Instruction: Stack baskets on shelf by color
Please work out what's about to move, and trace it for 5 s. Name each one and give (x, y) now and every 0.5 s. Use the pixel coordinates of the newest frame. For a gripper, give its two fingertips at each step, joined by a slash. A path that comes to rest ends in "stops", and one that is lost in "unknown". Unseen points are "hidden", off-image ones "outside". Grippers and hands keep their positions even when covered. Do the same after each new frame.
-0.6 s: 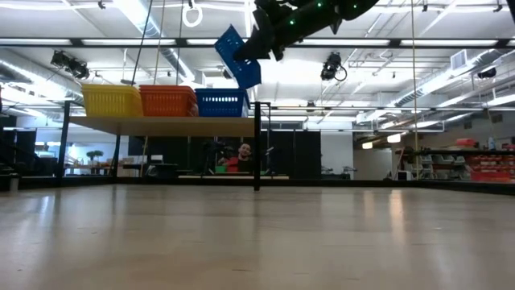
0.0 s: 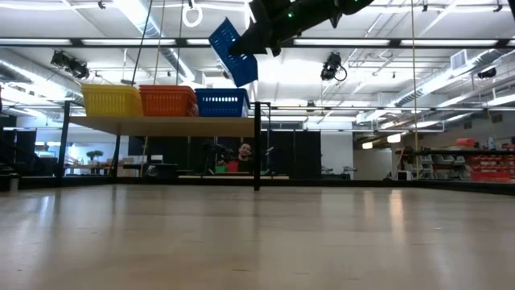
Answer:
blue plastic basket: (233, 52) (233, 60) (233, 68) (227, 73) (226, 81) (223, 100) stops
robot's left gripper: outside outside outside outside outside outside outside outside outside (134, 27)/(134, 27) (141, 42)/(141, 41)
robot's right gripper: (231, 51)/(232, 51) (231, 50)/(232, 50) (231, 50)/(234, 52) (233, 53)/(237, 55) (237, 58)/(239, 59) (242, 67)/(245, 69) (274, 38)/(276, 42) (350, 21)/(350, 21) (377, 43)/(377, 43) (388, 65)/(388, 65) (391, 61)/(391, 61)

